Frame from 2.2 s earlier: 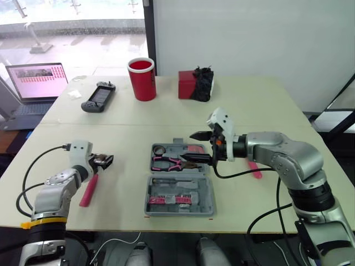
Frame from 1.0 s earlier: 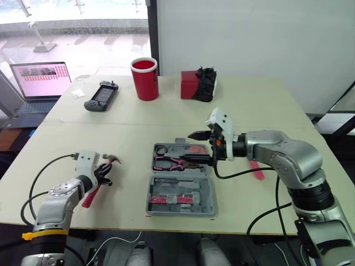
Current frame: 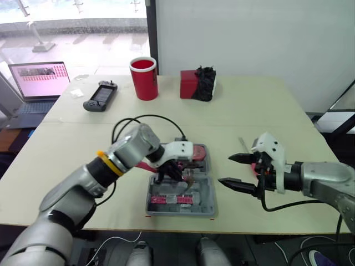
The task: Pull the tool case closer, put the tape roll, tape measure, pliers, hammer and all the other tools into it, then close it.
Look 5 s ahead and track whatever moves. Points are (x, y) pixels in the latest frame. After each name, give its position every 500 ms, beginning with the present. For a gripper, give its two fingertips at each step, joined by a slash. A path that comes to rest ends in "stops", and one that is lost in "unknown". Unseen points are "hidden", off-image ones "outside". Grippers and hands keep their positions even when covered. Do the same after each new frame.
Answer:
pink-handled hammer: (165, 173) (175, 177) (183, 180) (185, 184) (184, 185) (182, 189) stops
left gripper: (181, 177)/(183, 180) (189, 179)/(191, 182) (195, 180)/(197, 185) (196, 184)/(198, 189) (195, 182)/(197, 188) (190, 175)/(192, 180) (186, 181)/(188, 185) (184, 189)/(186, 193) (178, 181)/(180, 186) (108, 172)/(120, 185) (66, 179)/(84, 191)
right gripper: (228, 158)/(217, 180) (234, 170)/(224, 192) (239, 179)/(230, 202) (239, 179)/(230, 201) (240, 179)/(231, 201) (234, 177)/(227, 199) (231, 176)/(224, 198) (230, 176)/(223, 198) (232, 173)/(224, 195) (267, 172)/(254, 188) (294, 186)/(278, 199)

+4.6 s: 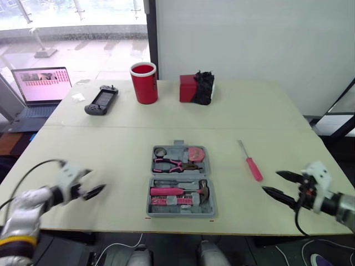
pink-handled screwdriver: (252, 163) (252, 163) (252, 163) (252, 163) (252, 163) (252, 163) (253, 163) (244, 177) (236, 187) stops
left gripper: (92, 170)/(106, 185) (60, 182)/(79, 192) (103, 155)/(115, 172) (147, 140)/(152, 161) (157, 141)/(161, 163) (159, 144)/(164, 167) (162, 148)/(166, 171) (165, 149)/(173, 173) (167, 150)/(176, 174) (166, 155)/(174, 179) (159, 163)/(166, 187)
right gripper: (275, 172)/(261, 187) (298, 190)/(282, 202) (293, 185)/(276, 196) (282, 182)/(260, 190) (272, 176)/(255, 182) (264, 168)/(251, 172) (255, 161)/(248, 163) (244, 173)/(238, 174) (242, 177)/(232, 182) (238, 162)/(240, 179) (226, 176)/(242, 179)

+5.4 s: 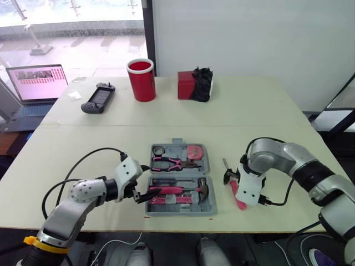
pink-handled screwdriver: (235, 187) (251, 186) (246, 184) (241, 182) (238, 180) (238, 178) (230, 165) (203, 185) (186, 199) (178, 203) (175, 208)
left gripper: (151, 168)/(161, 190) (155, 165)/(166, 188) (159, 163)/(168, 186) (162, 161)/(171, 184) (164, 159)/(172, 183) (158, 162)/(166, 186) (144, 167)/(152, 190) (131, 188)/(139, 213) (128, 198)/(136, 224) (126, 203)/(135, 229) (124, 207)/(133, 232)
right gripper: (225, 184)/(240, 182) (250, 181)/(255, 184) (247, 179)/(246, 182) (243, 177)/(237, 181) (241, 176)/(230, 180) (241, 175)/(234, 180) (231, 163)/(227, 167) (207, 183)/(204, 188) (191, 196)/(190, 201) (184, 200)/(182, 206) (178, 199)/(171, 214)

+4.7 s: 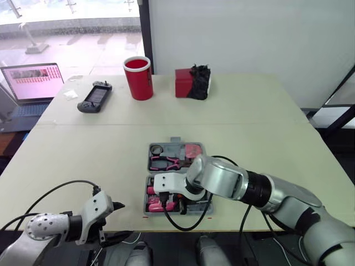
pink-handled hammer: (181, 190) (181, 190) (181, 190) (181, 190) (181, 190) (181, 190) (181, 190) (181, 190) (181, 193) (182, 201) (182, 203)
pink-handled screwdriver: (175, 206) (175, 208) (175, 208) (175, 208) (175, 208) (175, 208) (175, 208) (175, 208) (175, 211) (177, 220) (177, 223)
grey tool case: (180, 180) (180, 180) (180, 180) (180, 180) (180, 180) (180, 180) (180, 180) (180, 180) (179, 183) (181, 190) (181, 192)
left gripper: (125, 206)/(134, 232) (124, 203)/(133, 229) (125, 194)/(133, 220) (125, 189)/(132, 214) (123, 181)/(132, 203) (128, 169)/(136, 183) (141, 172)/(145, 177) (151, 173)/(152, 175) (152, 175)/(153, 176) (153, 182)/(154, 183) (154, 184)/(154, 186)
right gripper: (182, 202)/(181, 208) (174, 194)/(170, 210) (168, 192)/(168, 204) (167, 200)/(167, 204) (180, 187)/(181, 190) (203, 165)/(203, 168) (206, 170)/(206, 173) (203, 173)/(203, 175) (203, 175)/(203, 176) (205, 182)/(206, 183) (205, 185)/(206, 186)

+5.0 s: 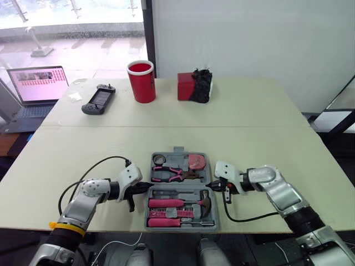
grey tool case: (181, 192) (181, 192) (181, 192) (181, 192) (177, 191) (174, 191) (173, 191) (173, 191) (173, 192) (176, 196) (179, 199)
left gripper: (154, 184)/(154, 186) (131, 177)/(132, 179) (155, 194)/(156, 197) (160, 205)/(160, 207) (165, 205)/(165, 208) (170, 206)/(170, 209) (173, 209)/(173, 211) (176, 211)/(177, 214) (171, 212)/(172, 215) (135, 209)/(136, 211) (105, 199)/(106, 201)
right gripper: (205, 185)/(206, 186) (227, 168)/(222, 182) (210, 163)/(210, 165) (204, 162)/(206, 165) (194, 160)/(197, 163) (185, 157)/(189, 161) (186, 155)/(190, 158) (188, 152)/(191, 156) (191, 151)/(193, 155) (200, 156)/(200, 163) (215, 164)/(217, 174)

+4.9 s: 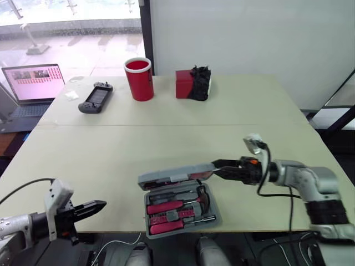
grey tool case: (180, 200) (179, 193) (179, 193) (179, 193) (182, 192) (183, 190) (184, 189) (185, 191) (185, 191) (182, 190) (180, 189)
left gripper: (106, 202)/(106, 204) (101, 189)/(103, 191) (131, 202)/(132, 205) (136, 197)/(137, 199) (148, 190)/(149, 192) (154, 183)/(155, 185) (148, 179)/(148, 181) (135, 178)/(135, 180) (161, 193)/(161, 196) (174, 209)/(175, 211) (175, 209)/(176, 212)
right gripper: (211, 162)/(212, 172) (230, 170)/(233, 182) (227, 169)/(221, 183) (219, 177)/(219, 180) (209, 180)/(209, 182) (207, 181)/(207, 183) (214, 182)/(215, 183) (225, 181)/(225, 183) (222, 165)/(214, 169) (199, 156)/(203, 160) (190, 151)/(193, 155)

